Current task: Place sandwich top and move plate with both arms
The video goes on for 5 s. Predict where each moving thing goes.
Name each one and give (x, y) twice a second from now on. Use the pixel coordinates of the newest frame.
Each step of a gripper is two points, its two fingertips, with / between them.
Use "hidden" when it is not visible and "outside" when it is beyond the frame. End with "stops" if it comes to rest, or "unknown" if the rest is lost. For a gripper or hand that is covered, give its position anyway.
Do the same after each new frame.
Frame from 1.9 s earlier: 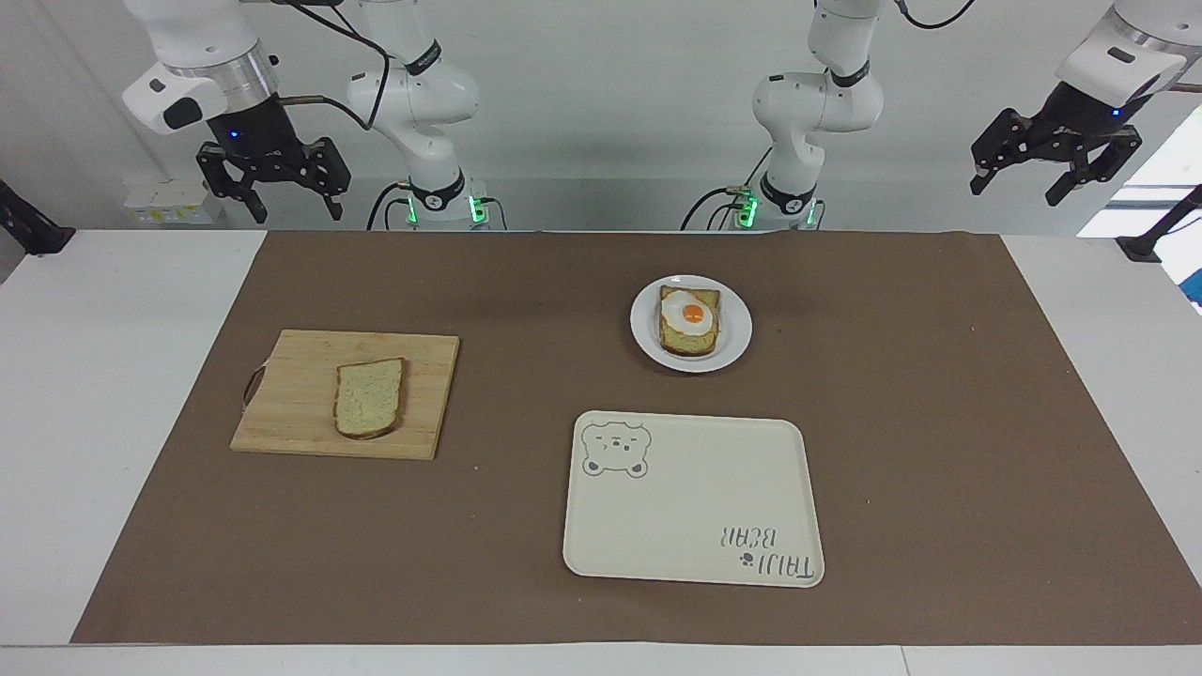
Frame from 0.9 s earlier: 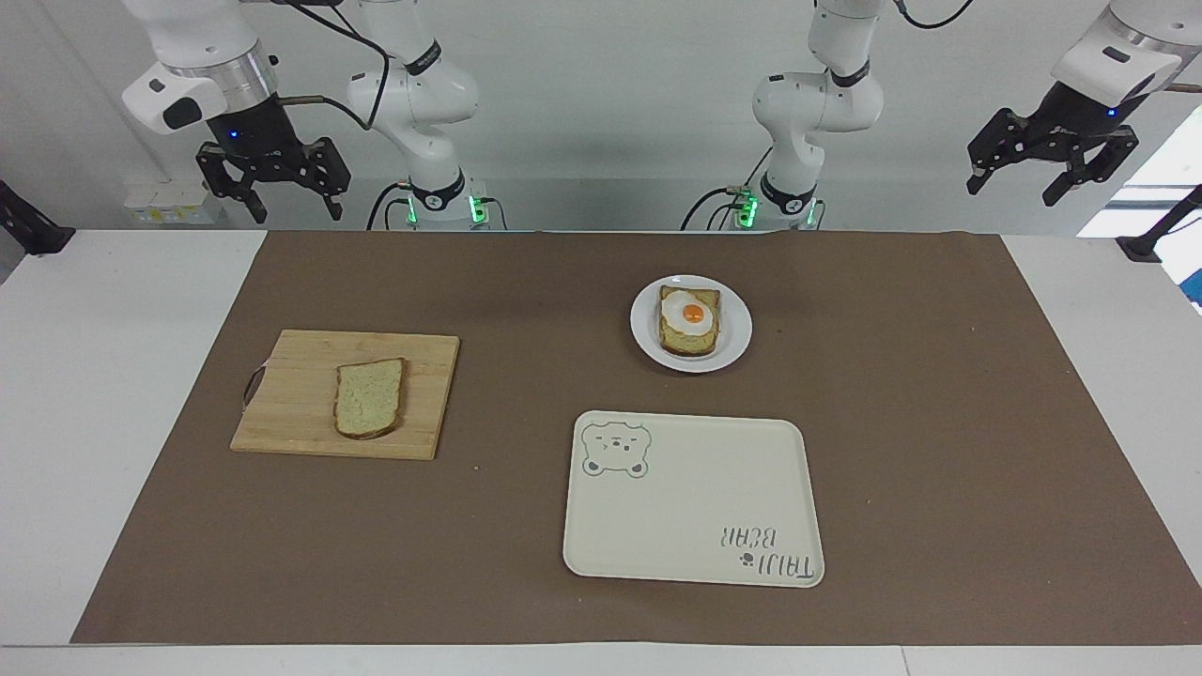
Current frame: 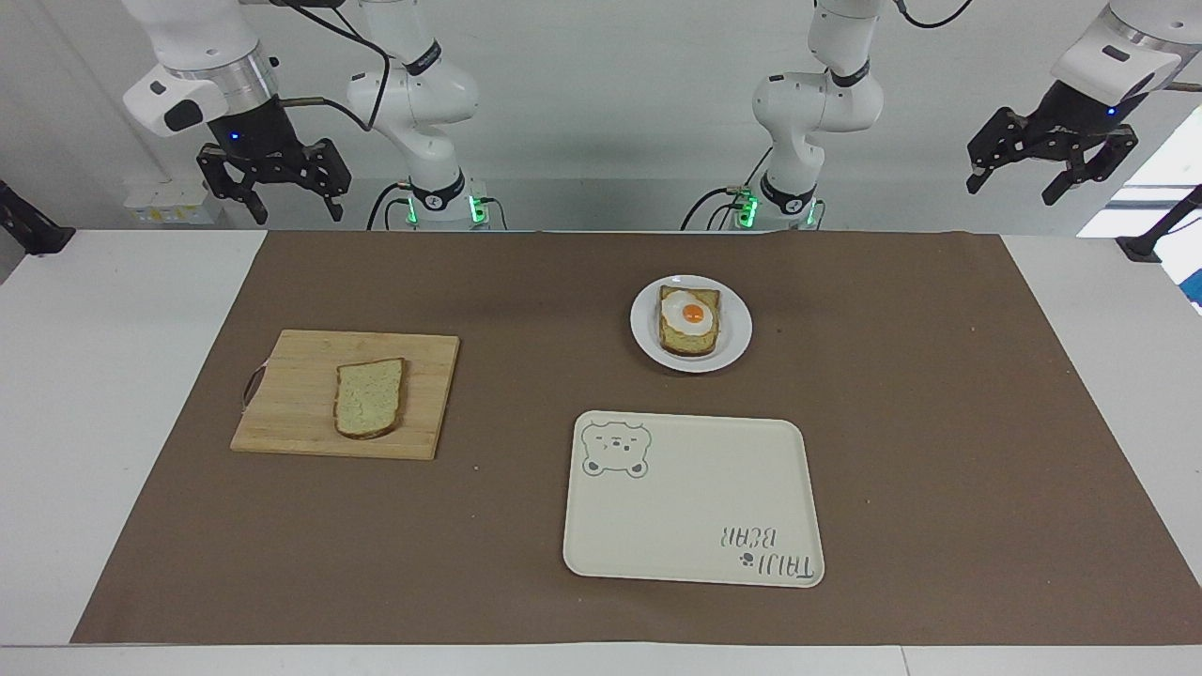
robot's right gripper: (265, 219)/(336, 217) (265, 218)/(336, 216) (265, 218)/(335, 216) (265, 218)/(335, 216) (264, 218)/(334, 216) (264, 218)/(334, 216) (263, 217)/(333, 215) (263, 218)/(333, 215) (267, 226)/(336, 224) (274, 260)/(340, 257) (283, 311)/(346, 306)

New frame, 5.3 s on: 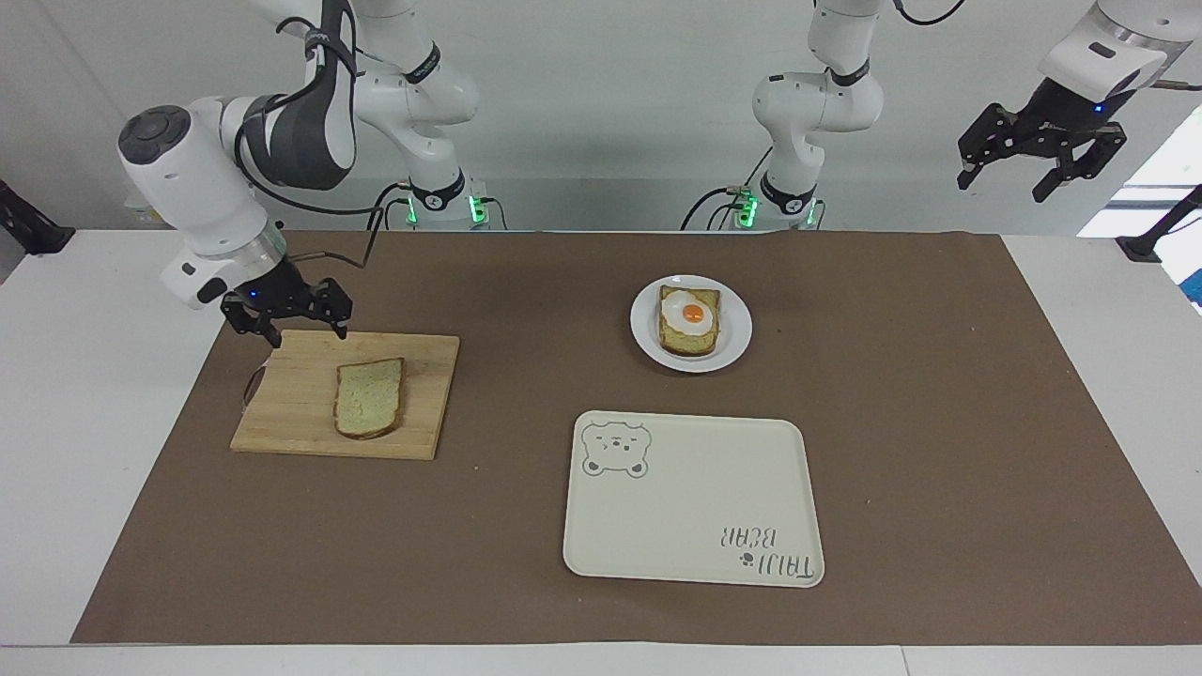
plain bread slice: (370, 398) (370, 398) (370, 398) (370, 398) (370, 398) (370, 398) (370, 398) (370, 398) (373, 391) (385, 349) (430, 328)
robot's right gripper: (280, 343)/(341, 335) (292, 371)/(349, 360) (309, 390)/(362, 379) (311, 399)/(361, 386) (317, 398)/(366, 386) (339, 399)/(361, 393) (342, 397)/(349, 396) (343, 397)/(347, 396) (340, 387)/(344, 386) (354, 342)/(358, 340) (392, 322)/(396, 320)

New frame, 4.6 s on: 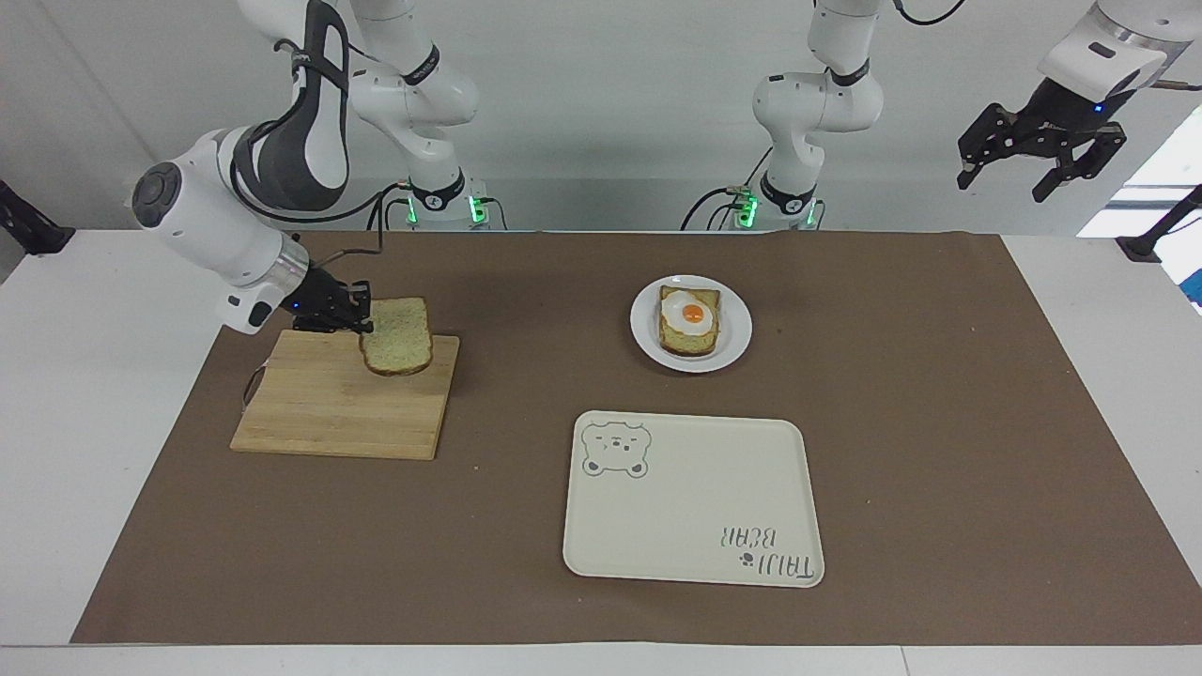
plain bread slice: (396, 336) (444, 324) (525, 318) (604, 313) (659, 315) (695, 316) stops
robot's left gripper: (966, 184)/(1036, 195) (966, 184)/(1036, 195) (966, 184)/(1036, 195) (966, 184)/(1036, 195) (966, 184)/(1036, 195) (966, 184)/(1036, 195) (958, 184)/(1029, 196) (959, 183)/(1029, 195) (958, 183)/(1029, 195) (961, 184)/(1030, 195) (934, 204)/(997, 219)
robot's right gripper: (366, 330)/(370, 329) (409, 320)/(413, 318) (496, 309)/(500, 308) (575, 305)/(579, 304) (643, 313)/(646, 312) (668, 312)/(672, 312) (673, 307)/(677, 306) (647, 320)/(677, 313) (590, 347)/(639, 338) (498, 333)/(552, 332) (446, 321)/(501, 324)

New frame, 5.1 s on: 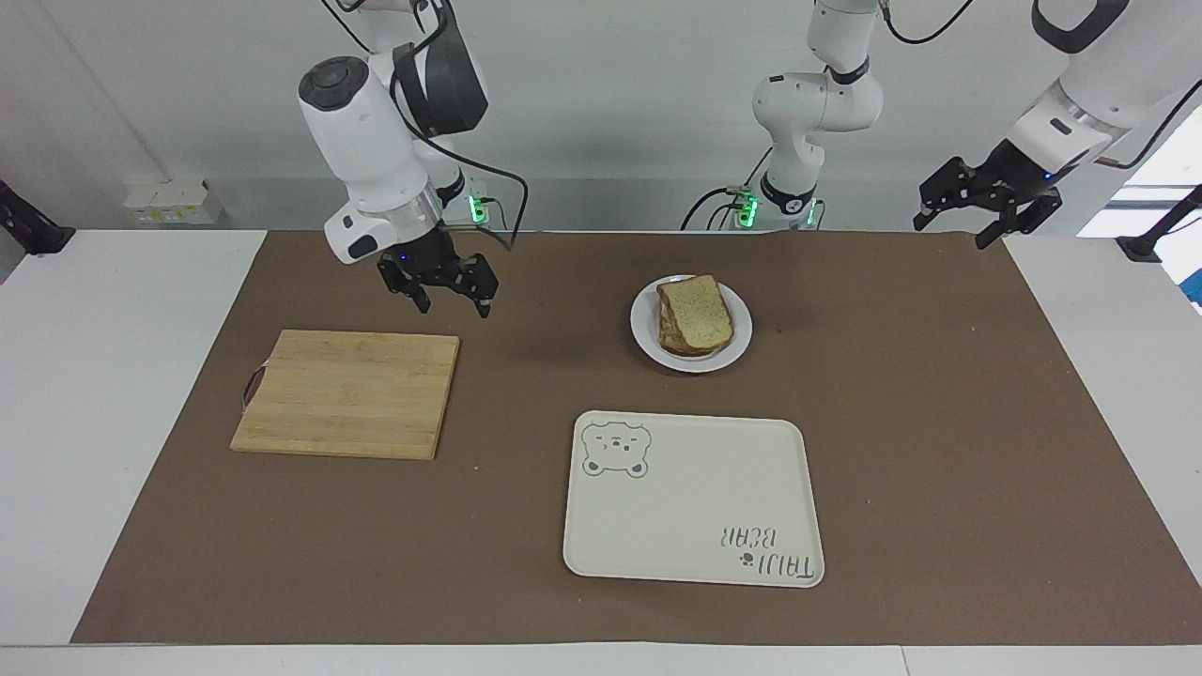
plain bread slice: (697, 312) (697, 312) (697, 312) (697, 312) (697, 312) (697, 312) (697, 312) (696, 311) (692, 310) (686, 313) (684, 333)
round white plate: (691, 323) (691, 323) (691, 323) (691, 323) (691, 323) (691, 323) (691, 323) (690, 323) (686, 321) (684, 326) (682, 346)
toast with fried egg: (689, 321) (689, 321) (689, 321) (689, 321) (689, 321) (689, 321) (689, 321) (688, 321) (684, 319) (682, 324) (680, 344)
robot's left gripper: (921, 225)/(979, 241) (862, 264)/(908, 281) (814, 284)/(845, 302) (780, 295)/(802, 314) (751, 302)/(768, 318) (738, 303)/(755, 317) (732, 306)/(748, 318) (730, 309)/(745, 320) (732, 314)/(734, 315) (731, 313)/(732, 314) (731, 330)/(732, 331)
robot's right gripper: (429, 309)/(484, 314) (381, 266)/(442, 273) (299, 218)/(360, 230) (240, 213)/(308, 219) (257, 218)/(325, 222) (255, 217)/(324, 216) (257, 209)/(327, 208) (255, 207)/(325, 206) stops

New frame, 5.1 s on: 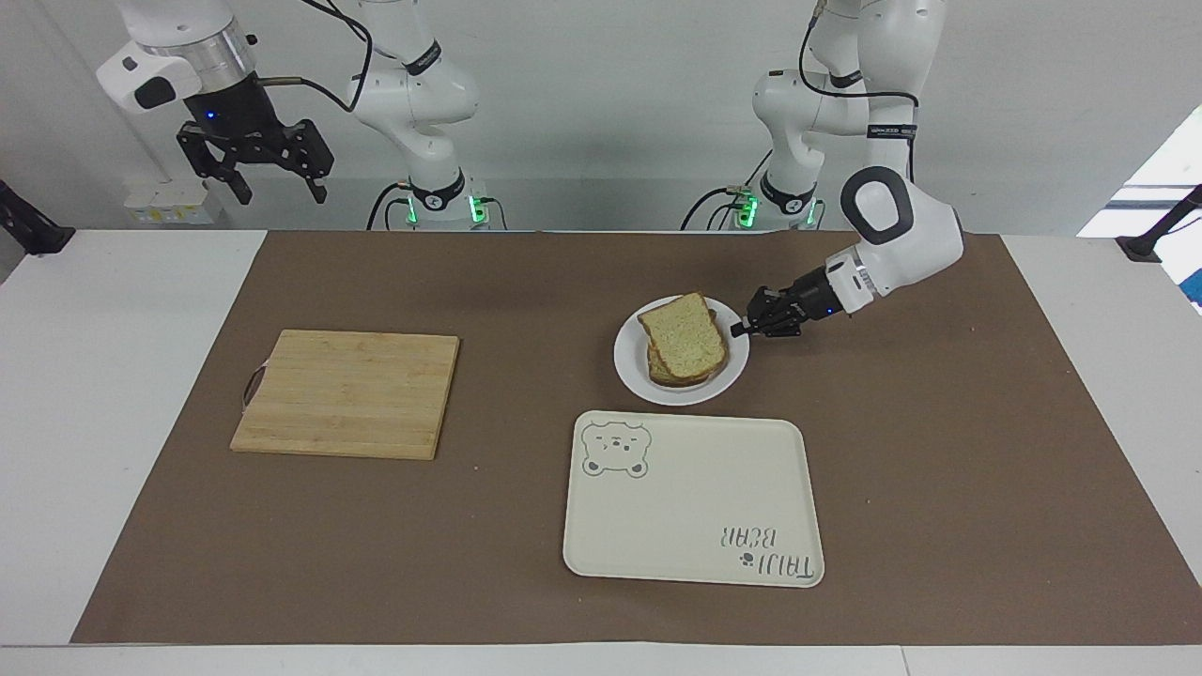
plain bread slice: (684, 336) (728, 388) (741, 434) (721, 454) (690, 453) (675, 460) (688, 456) stops
round white plate: (682, 349) (726, 403) (738, 449) (717, 468) (685, 466) (670, 474) (681, 469) stops
toast with fried egg: (680, 347) (723, 401) (736, 447) (716, 466) (684, 464) (668, 471) (679, 467) stops
robot's left gripper: (734, 335)/(735, 336) (785, 383)/(786, 384) (798, 437)/(800, 438) (780, 452)/(781, 453) (743, 451)/(744, 451) (725, 458)/(727, 459) (742, 456)/(767, 466) (815, 411)/(869, 430) (915, 344)/(985, 359) (1012, 247)/(1088, 257) (1021, 185)/(1094, 195)

